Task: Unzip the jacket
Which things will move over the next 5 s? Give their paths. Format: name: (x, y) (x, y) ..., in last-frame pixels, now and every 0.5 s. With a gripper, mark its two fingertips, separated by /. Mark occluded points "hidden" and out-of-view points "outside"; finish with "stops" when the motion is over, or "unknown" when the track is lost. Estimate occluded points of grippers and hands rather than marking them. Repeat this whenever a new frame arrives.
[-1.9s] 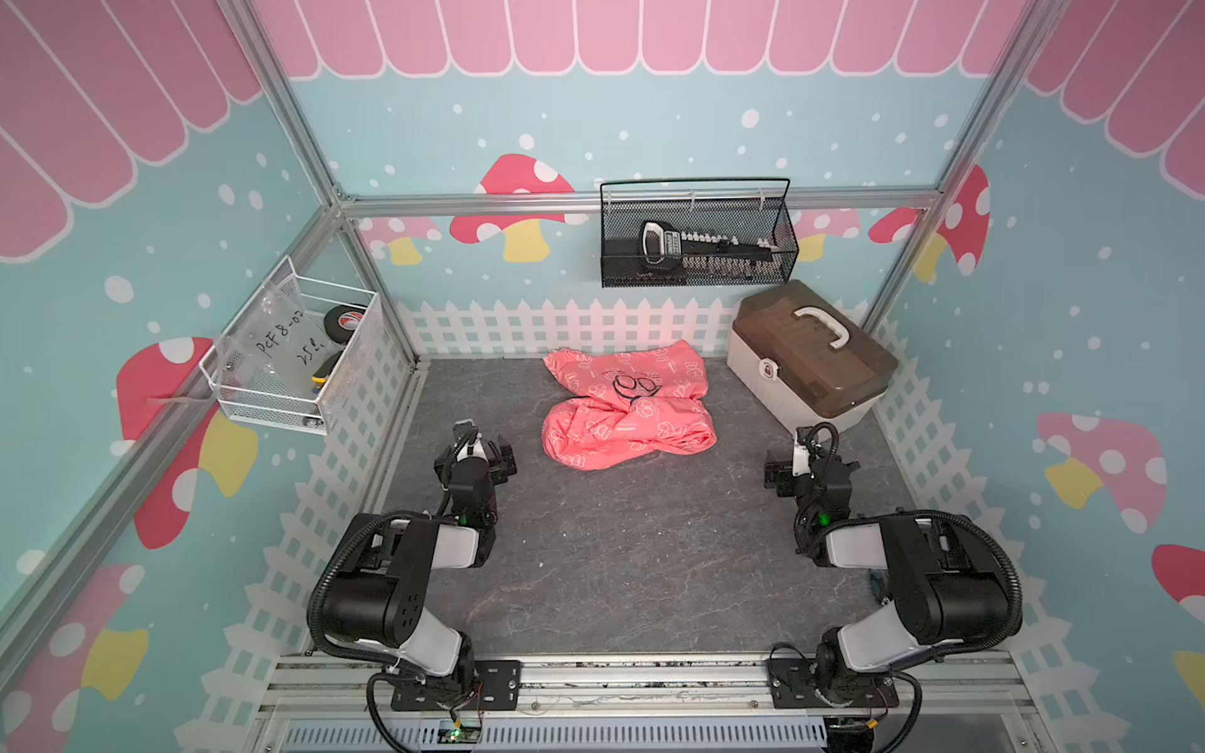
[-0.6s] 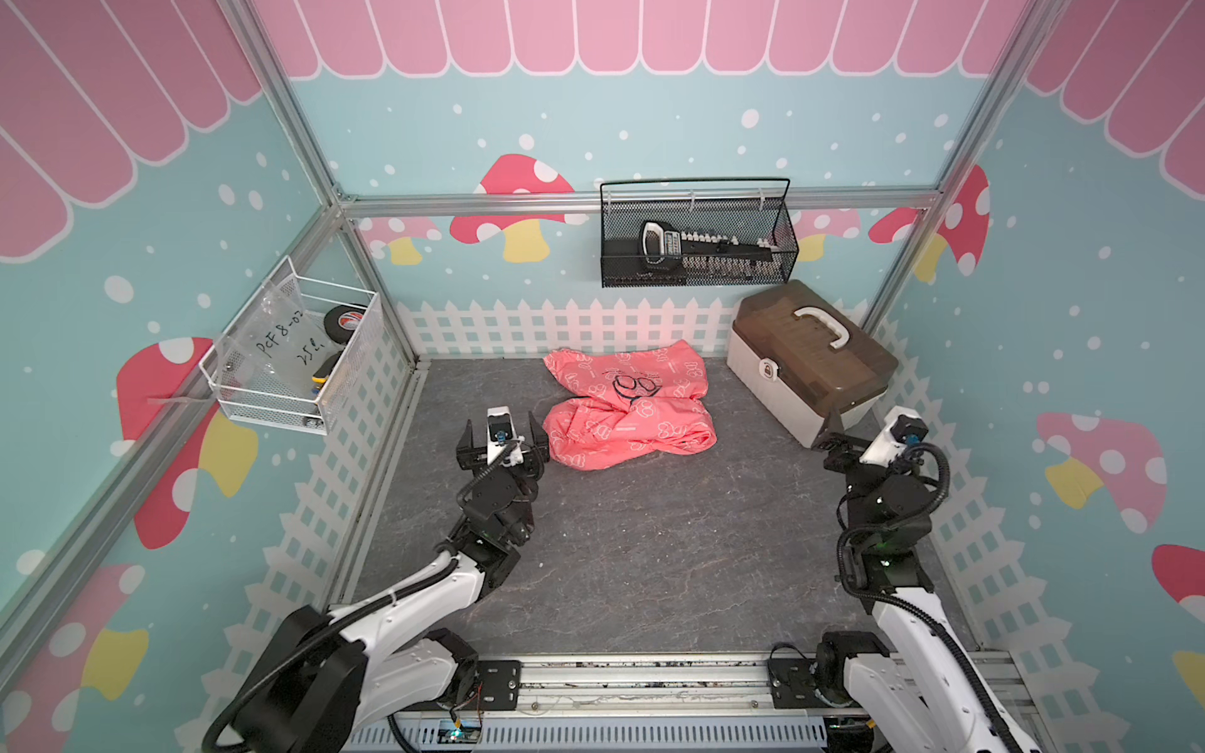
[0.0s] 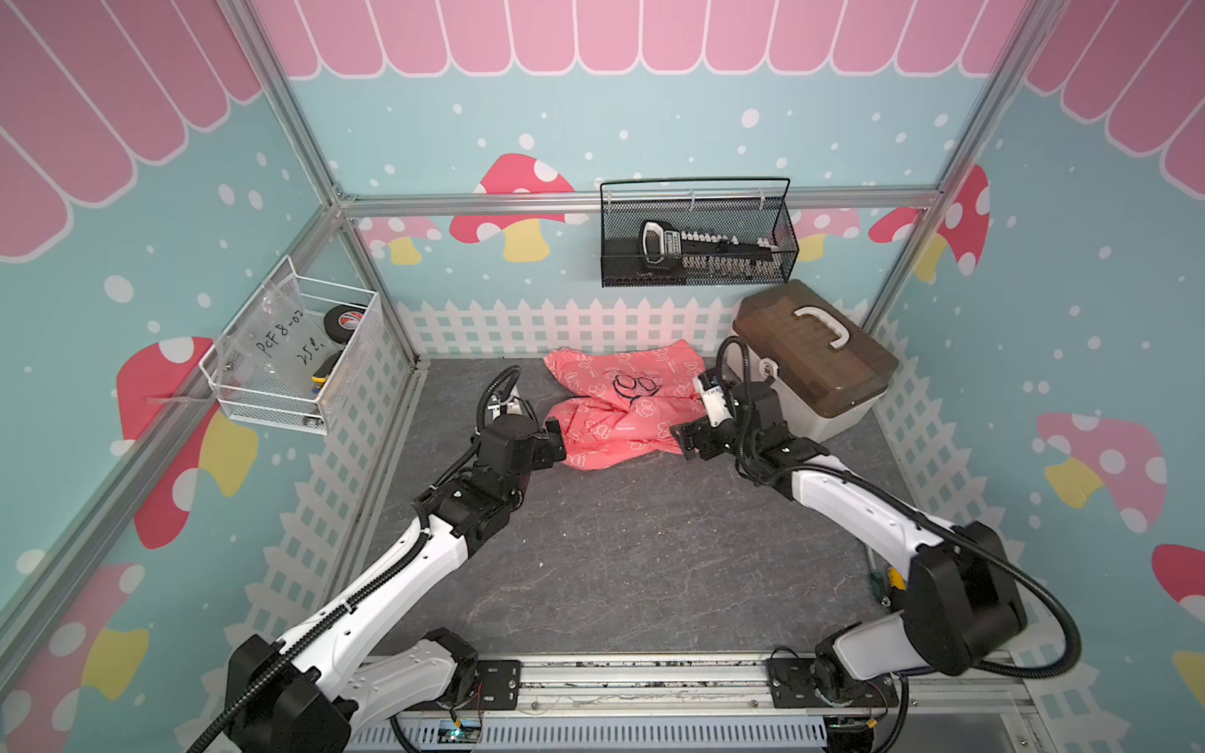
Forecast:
pink hooded jacket: (629, 405) (629, 405) (626, 403) (613, 412) (633, 436) (653, 458) (656, 464) stops
robot's left gripper: (503, 427)/(553, 420) (522, 461)/(568, 452) (521, 479)/(564, 465) (520, 480)/(561, 465) (536, 485)/(577, 470) (555, 474)/(595, 459) (523, 494)/(563, 474) (535, 500)/(563, 481) (564, 469)/(569, 464) (577, 443)/(577, 443) (589, 441)/(590, 441)
robot's right gripper: (673, 428)/(712, 411) (612, 440)/(643, 414) (622, 439)/(625, 436) (651, 384)/(652, 383) (744, 420)/(746, 419) (797, 474)/(847, 471) (701, 506)/(748, 487) (703, 543)/(741, 527) (695, 530)/(732, 514) (647, 517)/(678, 488) (592, 494)/(622, 457)

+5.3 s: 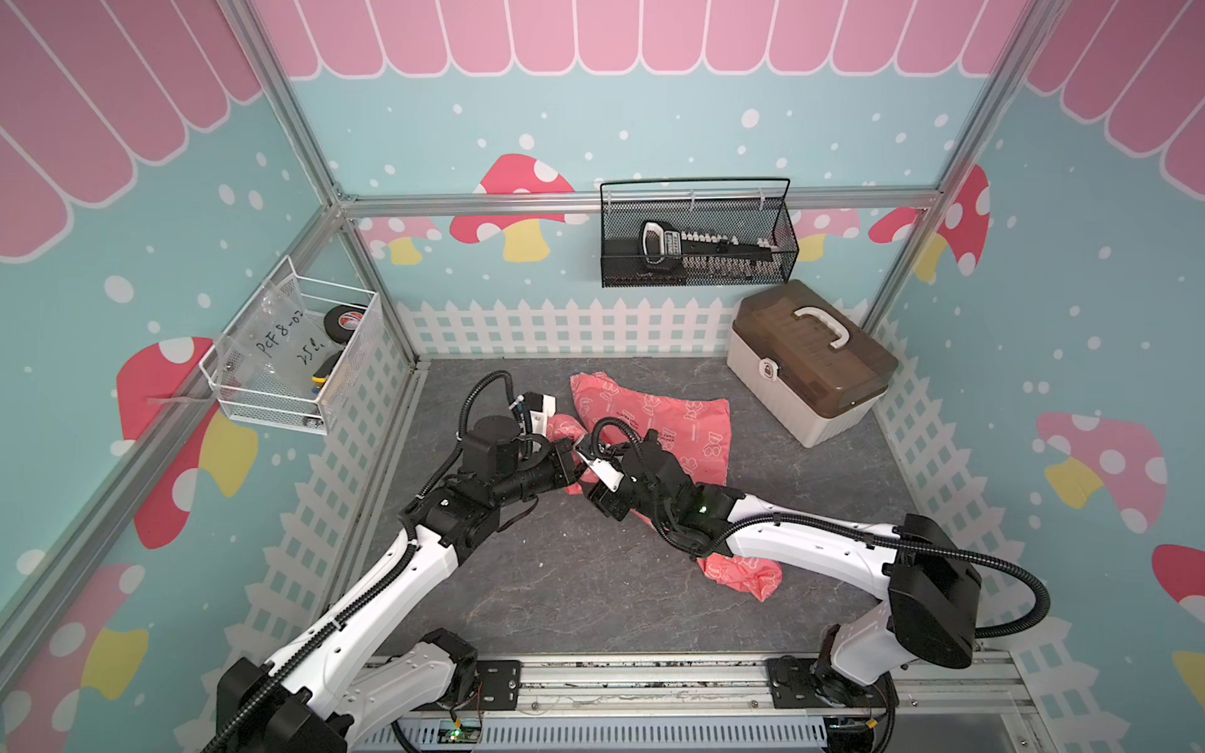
pink hooded jacket: (665, 471) (665, 472) (680, 469) (694, 473) (709, 475) (719, 483) (664, 506) (621, 522) stops
robot's left gripper: (597, 451)/(598, 451) (532, 442)/(572, 447) (573, 460)/(609, 484) (632, 480)/(663, 516) (648, 466)/(650, 468) (576, 443)/(576, 444) (565, 456)/(565, 456) (539, 449)/(555, 451) (504, 410)/(533, 412) (494, 482)/(524, 476) (508, 495)/(535, 486)
robot's right gripper: (580, 481)/(604, 451) (614, 445)/(615, 444) (679, 409)/(680, 408) (711, 397)/(713, 396) (730, 385)/(732, 383) (824, 397)/(827, 395) (759, 351)/(761, 349) (671, 372)/(683, 368) (688, 382)/(719, 376) (694, 496)/(727, 488) (676, 549)/(699, 541)

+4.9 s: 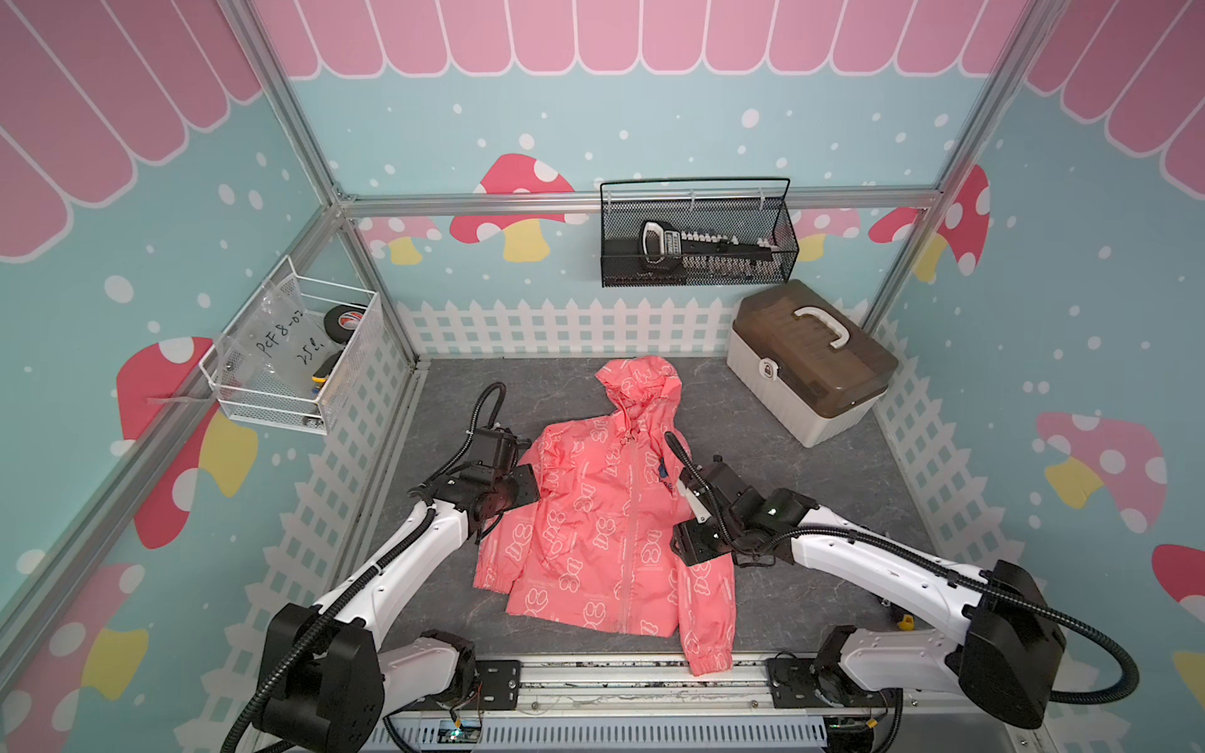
robot's left gripper: (507, 491)/(535, 482) (508, 499)/(535, 490) (508, 503)/(535, 494) (506, 502)/(536, 492) (529, 503)/(541, 500) (510, 472)/(511, 471) (440, 438)/(471, 431) (498, 502)/(532, 495) (499, 523)/(530, 512) (490, 517)/(491, 517) (408, 471)/(427, 455)
robot's right gripper: (673, 545)/(702, 535) (697, 542)/(699, 542) (771, 474)/(773, 474) (788, 457)/(822, 439) (759, 468)/(792, 463) (755, 463)/(782, 458) (743, 474)/(771, 468) stops

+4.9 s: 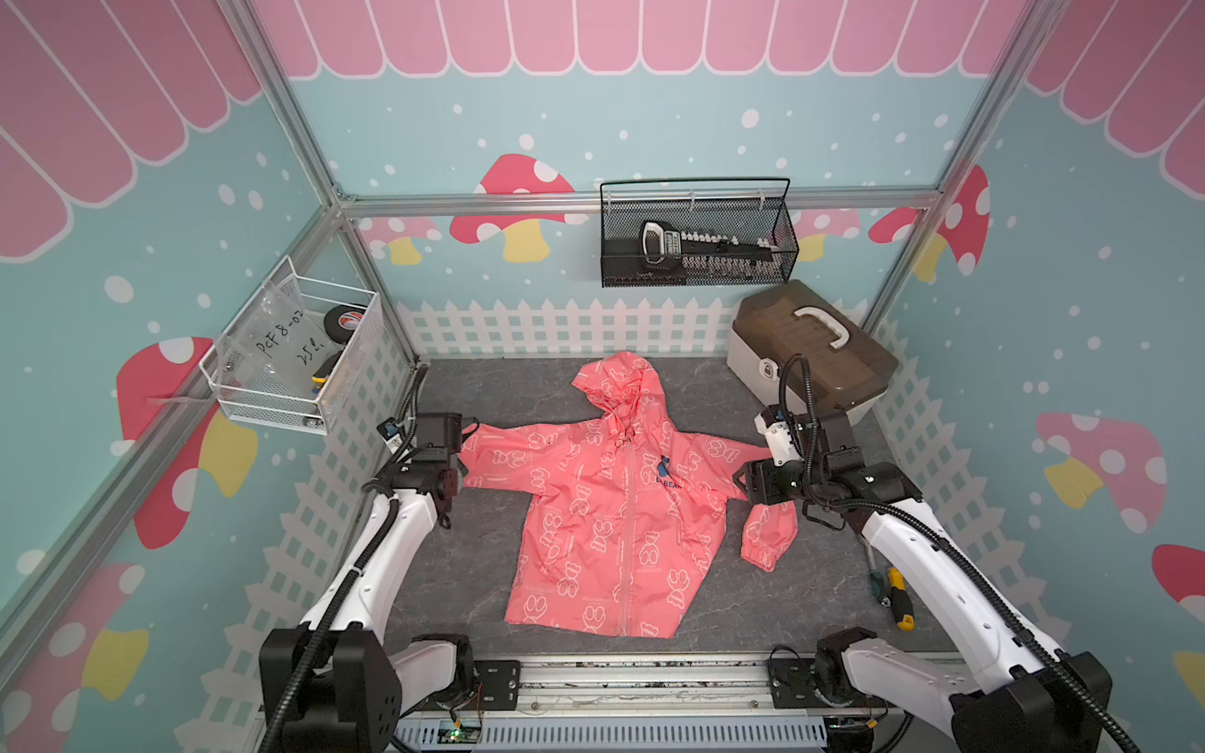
pink hooded jacket: (621, 501) (610, 499) (610, 499) (610, 499) (606, 497) (590, 479) (587, 472) stops
robot's left gripper: (422, 478)/(430, 472) (408, 478)/(442, 449) (502, 512)/(544, 496) (526, 543)/(569, 532) (516, 555)/(558, 543) (507, 557)/(549, 544) (517, 558)/(558, 546) (555, 538)/(596, 530) (604, 562)/(647, 574) (625, 551)/(664, 565) (634, 549)/(640, 551)
robot's right gripper: (735, 478)/(767, 471) (734, 486)/(767, 480) (709, 558)/(740, 555) (691, 580)/(718, 580) (675, 551)/(677, 551) (613, 494)/(626, 490) (617, 463)/(647, 458) (672, 509)/(700, 502) (721, 476)/(755, 473) (746, 486)/(782, 485) (738, 494)/(772, 490)

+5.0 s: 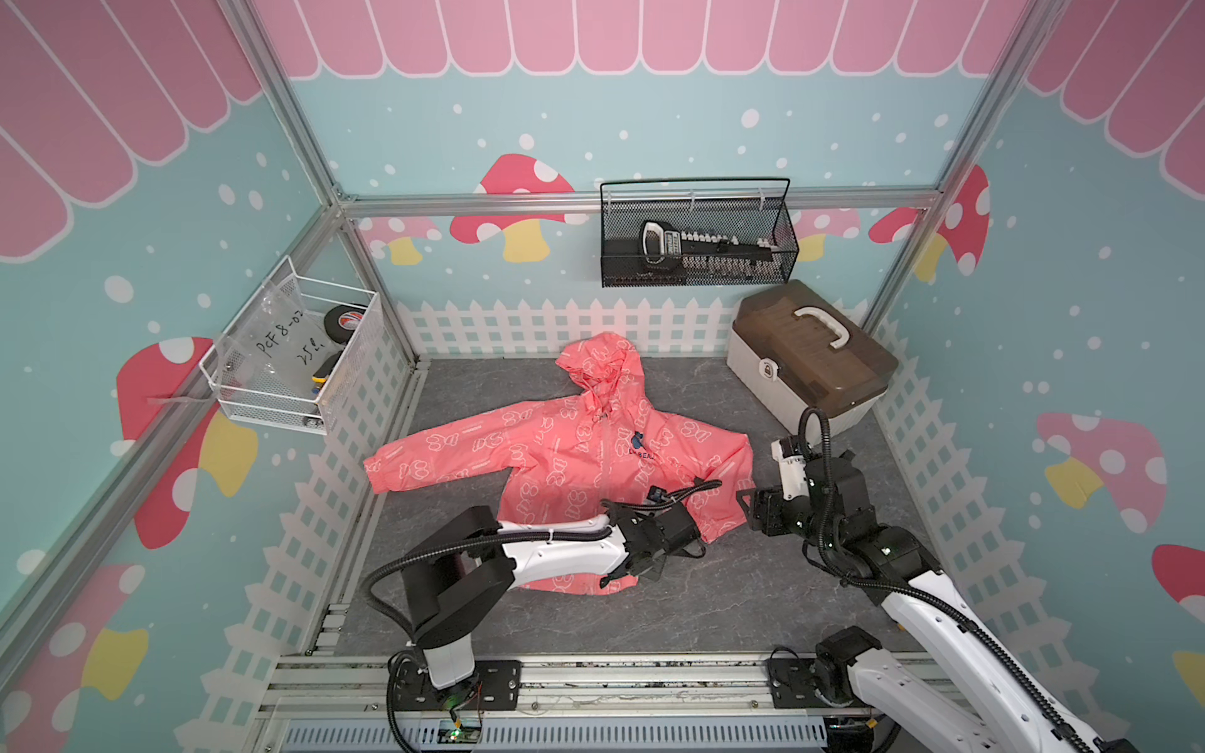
robot's left gripper: (634, 549)/(640, 551) (594, 505)/(594, 505) (578, 486)/(578, 485) (582, 473)/(583, 473) (585, 474)/(585, 474) (585, 476)/(585, 475) (581, 483)/(585, 479) (555, 487)/(574, 473) (538, 496)/(560, 484) (531, 494)/(552, 485) (537, 515)/(546, 510)
robot's right gripper: (738, 494)/(772, 490) (698, 498)/(725, 492) (628, 526)/(647, 517) (601, 534)/(621, 509) (581, 526)/(604, 500) (574, 507)/(595, 489) (602, 494)/(603, 493) (653, 526)/(653, 525) (672, 566)/(677, 533) (686, 514)/(707, 495) (658, 532)/(659, 532)

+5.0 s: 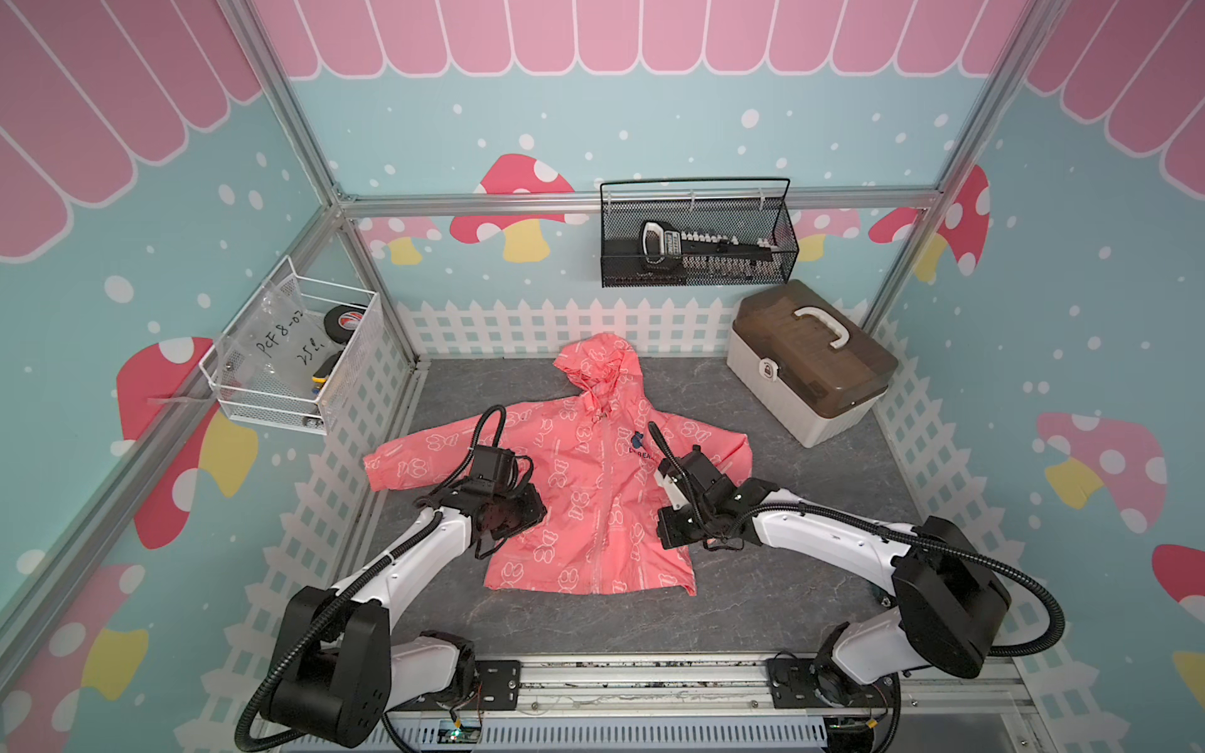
pink hooded jacket: (587, 474) (591, 476) (591, 476) (591, 476) (596, 476) (600, 476) (606, 479) (618, 485) stops
robot's left gripper: (537, 515)/(546, 510) (536, 531)/(536, 530) (519, 511)/(519, 510) (536, 513)/(542, 510) (537, 511)/(544, 508) (535, 511)/(545, 507) (540, 513)/(543, 512) (537, 528)/(539, 527) (507, 526)/(535, 515) (513, 541)/(540, 530) (541, 549)/(542, 548)
robot's right gripper: (658, 532)/(659, 532) (700, 548)/(704, 548) (722, 502)/(756, 506) (708, 519)/(741, 520) (779, 462)/(788, 466) (828, 481)/(849, 498) (804, 506)/(810, 509) (843, 507)/(846, 510) (811, 465)/(843, 481) (730, 518)/(754, 522) (704, 549)/(718, 548)

